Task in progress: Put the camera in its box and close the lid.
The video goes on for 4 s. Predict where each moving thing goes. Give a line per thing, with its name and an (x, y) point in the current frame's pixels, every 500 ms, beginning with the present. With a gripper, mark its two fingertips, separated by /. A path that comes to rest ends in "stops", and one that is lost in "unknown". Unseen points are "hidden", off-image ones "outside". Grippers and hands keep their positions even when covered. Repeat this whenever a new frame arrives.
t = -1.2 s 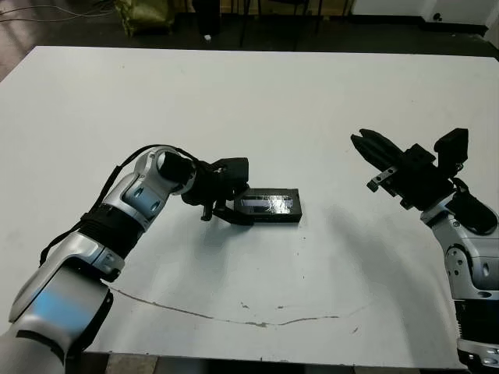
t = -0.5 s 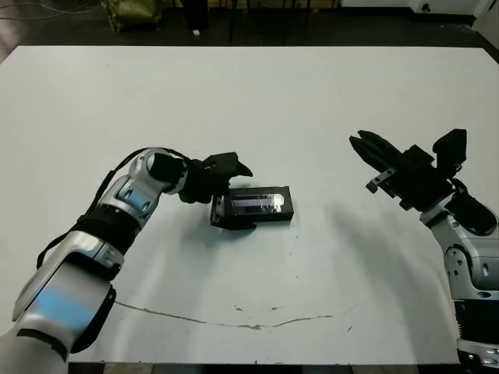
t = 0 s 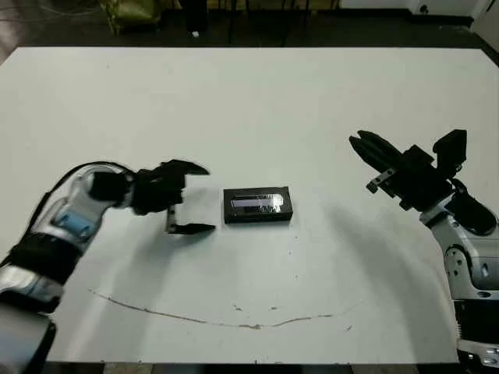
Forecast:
left gripper: (210, 173)/(215, 227) (159, 168)/(181, 215) (175, 139)/(206, 158) (239, 156)/(250, 157) (260, 172)/(266, 173) (268, 183)/(273, 185) (241, 170)/(247, 172) (153, 136)/(159, 136) (71, 122)/(78, 120)

